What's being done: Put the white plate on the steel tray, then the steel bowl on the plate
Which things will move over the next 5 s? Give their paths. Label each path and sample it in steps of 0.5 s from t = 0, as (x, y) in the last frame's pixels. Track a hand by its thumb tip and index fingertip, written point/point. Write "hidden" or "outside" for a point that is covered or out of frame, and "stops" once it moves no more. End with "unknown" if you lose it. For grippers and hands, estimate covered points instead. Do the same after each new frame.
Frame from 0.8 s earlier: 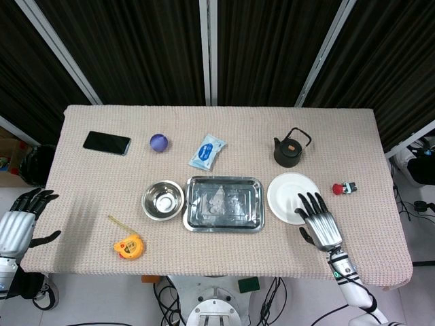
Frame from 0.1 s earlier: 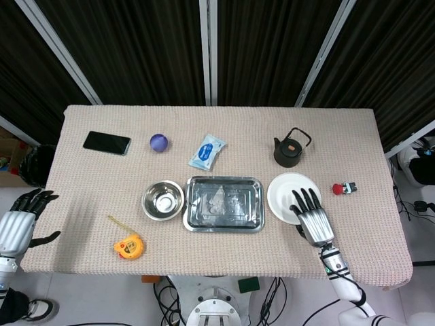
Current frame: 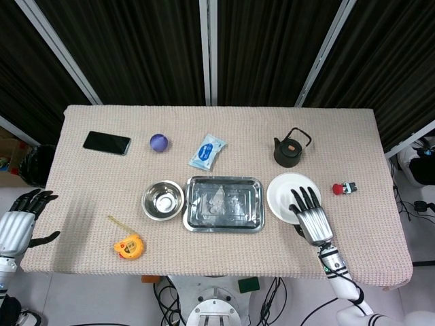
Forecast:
white plate: (294, 198) (294, 195) (283, 187) (245, 189) (229, 195) (228, 201) (228, 205) stops
left robot hand: (60, 232)/(58, 196) (58, 232)/(57, 197) (59, 232)/(58, 198) (57, 232)/(55, 197) (57, 231)/(55, 197) (57, 231)/(55, 197) (56, 232)/(55, 197) (56, 231)/(54, 196) (62, 228)/(62, 193) (109, 222)/(122, 192) (143, 225)/(160, 199)
right robot hand: (294, 222)/(290, 206) (294, 217)/(292, 203) (287, 207)/(286, 197) (250, 207)/(246, 198) (234, 214)/(230, 204) (233, 224)/(229, 212) (233, 230)/(222, 202) (241, 232)/(226, 195) (260, 226)/(247, 185) (321, 194)/(340, 147) (341, 191)/(366, 143)

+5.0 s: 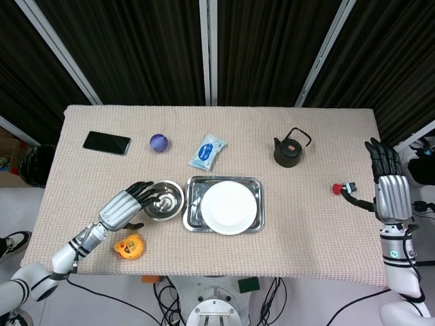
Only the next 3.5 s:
steel bowl: (163, 200) (161, 200) (161, 199) (187, 205) (223, 205) (232, 200) (239, 200) (239, 200)
left robot hand: (143, 225)/(160, 199) (146, 221)/(160, 198) (148, 217)/(161, 198) (174, 220)/(187, 205) (210, 220)/(227, 202) (220, 214)/(237, 197) (222, 213)/(238, 201) (145, 192)/(157, 162)
right robot hand: (341, 191)/(366, 143) (343, 187)/(371, 140) (346, 184)/(376, 139) (352, 184)/(387, 141) (363, 185)/(399, 142) (366, 181)/(404, 138) (364, 182)/(402, 137) (364, 203)/(387, 160)

